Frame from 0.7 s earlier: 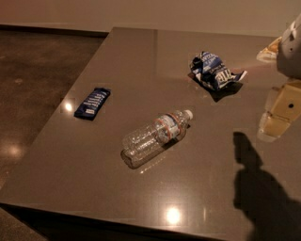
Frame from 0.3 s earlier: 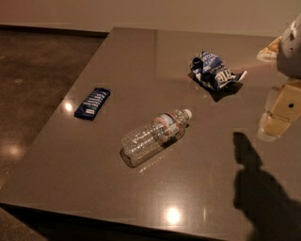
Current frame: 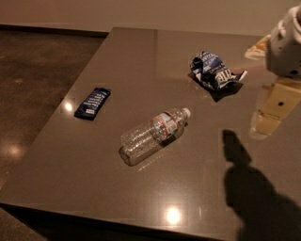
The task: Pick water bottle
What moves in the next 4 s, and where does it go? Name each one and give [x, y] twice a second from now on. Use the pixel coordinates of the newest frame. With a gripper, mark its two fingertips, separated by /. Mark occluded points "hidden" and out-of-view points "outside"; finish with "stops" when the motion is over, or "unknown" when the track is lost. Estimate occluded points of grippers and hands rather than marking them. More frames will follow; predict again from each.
clear plastic water bottle: [154, 133] [155, 134] [157, 136] [154, 134] [154, 134] [156, 133] [157, 127] [158, 109] [160, 92]
robot gripper: [257, 136]/[247, 56] [231, 136]/[208, 62] [207, 138]/[178, 72] [196, 145]/[163, 85] [183, 147]/[155, 99] [173, 144]/[152, 111] [168, 135]/[155, 112] [171, 115]/[157, 94] [174, 98]/[159, 77]

